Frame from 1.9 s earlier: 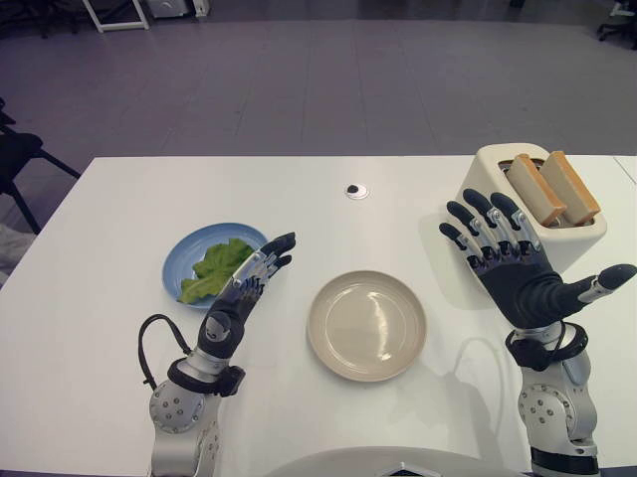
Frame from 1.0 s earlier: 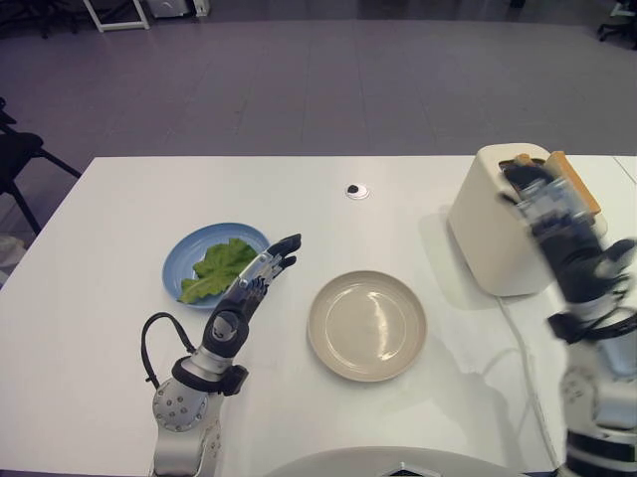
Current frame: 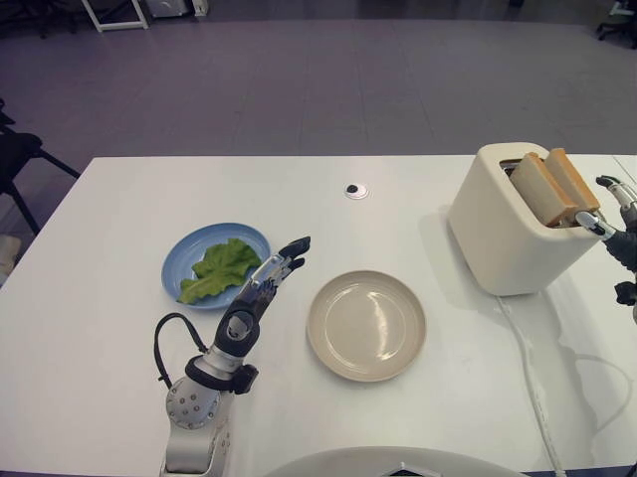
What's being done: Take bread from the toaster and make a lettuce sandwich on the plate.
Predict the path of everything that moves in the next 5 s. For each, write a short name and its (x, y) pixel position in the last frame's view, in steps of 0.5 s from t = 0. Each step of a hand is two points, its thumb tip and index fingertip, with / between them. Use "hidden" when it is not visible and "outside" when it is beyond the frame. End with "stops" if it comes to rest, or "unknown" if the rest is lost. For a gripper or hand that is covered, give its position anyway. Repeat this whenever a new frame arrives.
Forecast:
bread slice: (566, 188) (564, 188) (564, 184) (535, 174) (443, 223) (371, 305) (367, 323) stops
left robot hand: (236, 322)/(310, 238) (235, 323)/(310, 239) (235, 323)/(310, 239) (235, 322)/(309, 238) (234, 320)/(308, 236) (233, 321)/(308, 235) (231, 322)/(308, 235) (228, 315)/(281, 241) (223, 302)/(238, 252) (218, 293)/(212, 260) (212, 288)/(213, 265)
right robot hand: (577, 215)/(597, 180) (577, 212)/(592, 188) (580, 202)/(593, 185) (567, 163)/(577, 134) (468, 195)/(473, 162) (379, 312)/(370, 292) (388, 365)/(358, 318) (404, 366)/(362, 300) (414, 350)/(371, 283) (421, 341)/(376, 273) (422, 342)/(375, 273)

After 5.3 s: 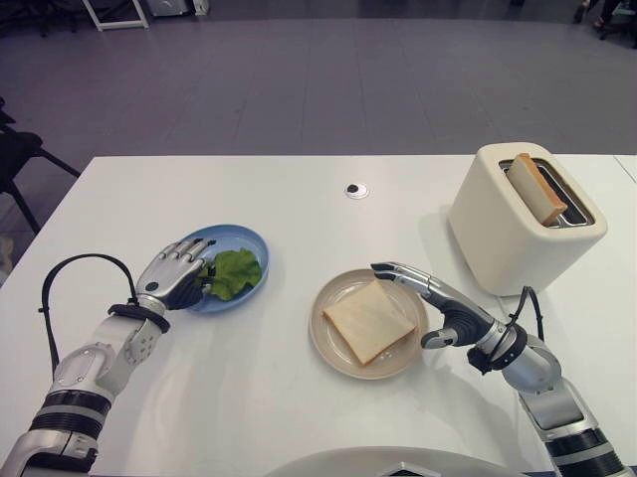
bread slice: (532, 193) (532, 193) (532, 193) (532, 193) (533, 192) (533, 189) (533, 189) (556, 151) (468, 235) (388, 315) (381, 319)
green lettuce leaf: (227, 272) (301, 292) (375, 315) stops
left robot hand: (209, 285)/(213, 268) (281, 293)/(286, 277) (358, 313)/(364, 288) (362, 333)/(370, 270) (305, 320)/(326, 244) (290, 309)/(319, 239) (287, 308)/(317, 239) (289, 309)/(318, 240) (288, 309)/(316, 238) (292, 311)/(318, 240) (341, 375)/(363, 296)
right robot hand: (422, 343)/(374, 273) (446, 305)/(409, 237) (469, 267)/(443, 201) (476, 262)/(457, 195) (521, 229)/(532, 164) (539, 219)/(555, 184) (542, 213)/(558, 188) (593, 150)/(604, 137) (504, 209)/(511, 196) (400, 283)/(406, 266) (383, 286)/(386, 269)

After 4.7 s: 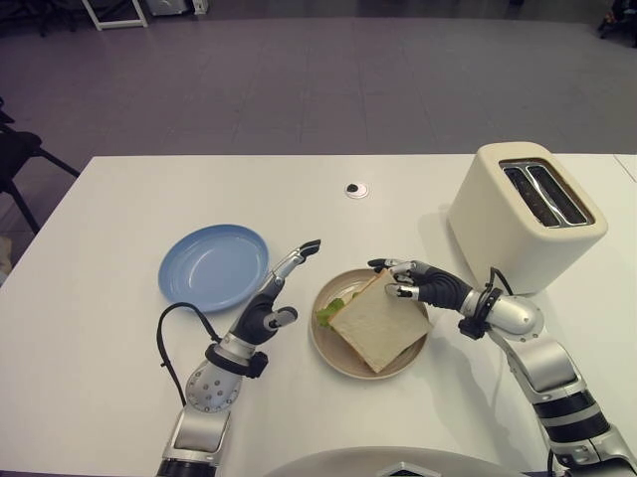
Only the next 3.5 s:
bread slice: (368, 322) (372, 317) (370, 310) (367, 297) (364, 284) (361, 270) (360, 257) (358, 244)
bread slice: (380, 320) (381, 318) (376, 308) (374, 295) (371, 282) (368, 269) (367, 255) (366, 240)
green lettuce leaf: (371, 322) (371, 316) (369, 307) (367, 294) (365, 281) (362, 268) (361, 255) (360, 243)
beige plate: (368, 324) (371, 318) (370, 311) (367, 298) (364, 285) (360, 271) (359, 258) (358, 244)
left robot hand: (296, 313)/(320, 242) (371, 416)/(392, 331) (373, 402)/(389, 330) (362, 380)/(372, 326) (351, 357)/(354, 322) (340, 334)/(336, 318) (314, 331)/(332, 293) (288, 327)/(327, 267)
right robot hand: (386, 288)/(391, 271) (381, 285)/(383, 268) (395, 269)/(380, 260) (390, 292)/(379, 280) (384, 316)/(378, 300) (378, 339)/(376, 320) (434, 324)/(397, 285) (490, 308)/(417, 250)

